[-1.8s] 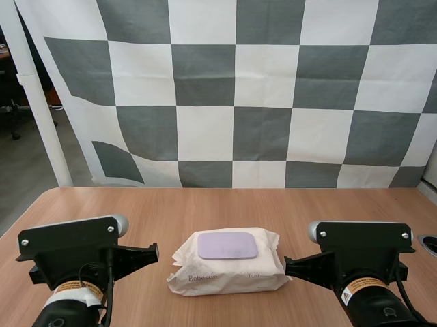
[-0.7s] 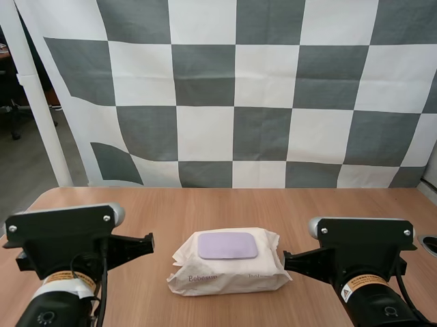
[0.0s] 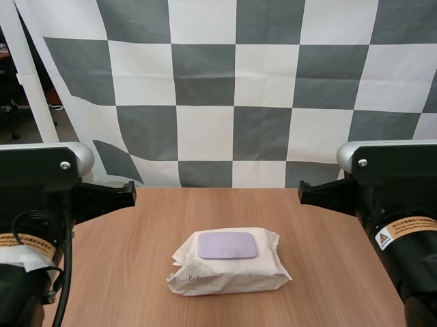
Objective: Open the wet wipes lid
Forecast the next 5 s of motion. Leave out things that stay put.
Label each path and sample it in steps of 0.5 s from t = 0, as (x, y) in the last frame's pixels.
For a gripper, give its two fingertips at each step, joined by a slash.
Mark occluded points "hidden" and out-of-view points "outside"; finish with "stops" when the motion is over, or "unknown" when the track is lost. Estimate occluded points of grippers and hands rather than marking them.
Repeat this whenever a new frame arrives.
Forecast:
wet wipes pack with purple lid: (229, 262) (229, 262) (229, 262) (229, 262) (232, 262) (237, 260) (241, 260) (245, 262) stops
purple flip lid: (227, 245) (227, 245) (227, 245) (227, 245) (230, 244) (235, 242) (240, 241) (243, 242) stops
robot's left gripper: (73, 159)/(73, 159) (119, 196)/(119, 196) (131, 221)/(162, 238) (150, 254)/(173, 287) (169, 258)/(186, 294) (186, 267)/(203, 296) (209, 273)/(210, 274) (216, 274)/(216, 276) stops
robot's right gripper: (351, 155)/(351, 155) (337, 161)/(337, 161) (316, 193)/(353, 169) (305, 197)/(338, 170) (301, 195)/(333, 168) (299, 195)/(332, 168) (286, 207)/(317, 180) (268, 249)/(285, 214) (262, 259)/(271, 222) (253, 255)/(262, 221) (247, 257)/(253, 221)

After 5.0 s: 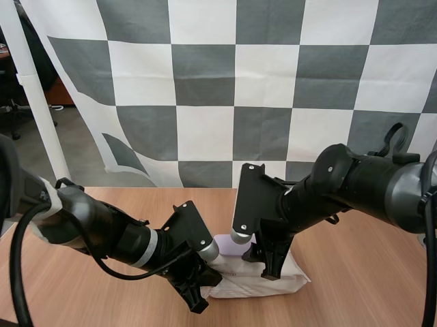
wet wipes pack with purple lid: (246, 265) (246, 265) (245, 263) (240, 264) (242, 264) (242, 264) (240, 262) (238, 261) (238, 261) (238, 260) (239, 256)
purple flip lid: (243, 245) (243, 245) (242, 240) (236, 239) (238, 238) (238, 238) (229, 228) (221, 219) (217, 220) (217, 222) (224, 217)
robot's left gripper: (214, 277)/(215, 278) (214, 277)/(215, 279) (214, 277)/(215, 278) (213, 282)/(213, 283) (211, 279)/(211, 280) (211, 279)/(211, 279) (211, 278)/(211, 279) (211, 280)/(211, 281) (211, 280)/(211, 281) (206, 274)/(214, 295) (201, 232)/(210, 267)
robot's right gripper: (247, 257)/(253, 221) (251, 266)/(256, 233) (249, 248)/(250, 240) (246, 217)/(247, 215) (247, 228)/(247, 228) (251, 257)/(251, 257) (241, 230)/(241, 230) (232, 222)/(232, 222) (228, 234)/(228, 234) (236, 207)/(236, 207) (269, 203)/(269, 203)

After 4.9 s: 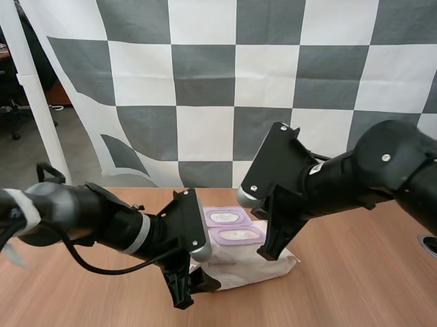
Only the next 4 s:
robot's left gripper: (206, 257)/(214, 291) (197, 203)/(197, 204) (220, 183)/(220, 183) (179, 189)/(179, 189) (129, 229)/(129, 229) (113, 230)/(113, 230) (103, 235)/(103, 235) stops
robot's right gripper: (255, 213)/(255, 213) (293, 158)/(293, 158) (306, 154)/(306, 154) (314, 164)/(314, 164) (322, 192)/(322, 192) (307, 227)/(307, 227) (312, 244)/(312, 244) stops

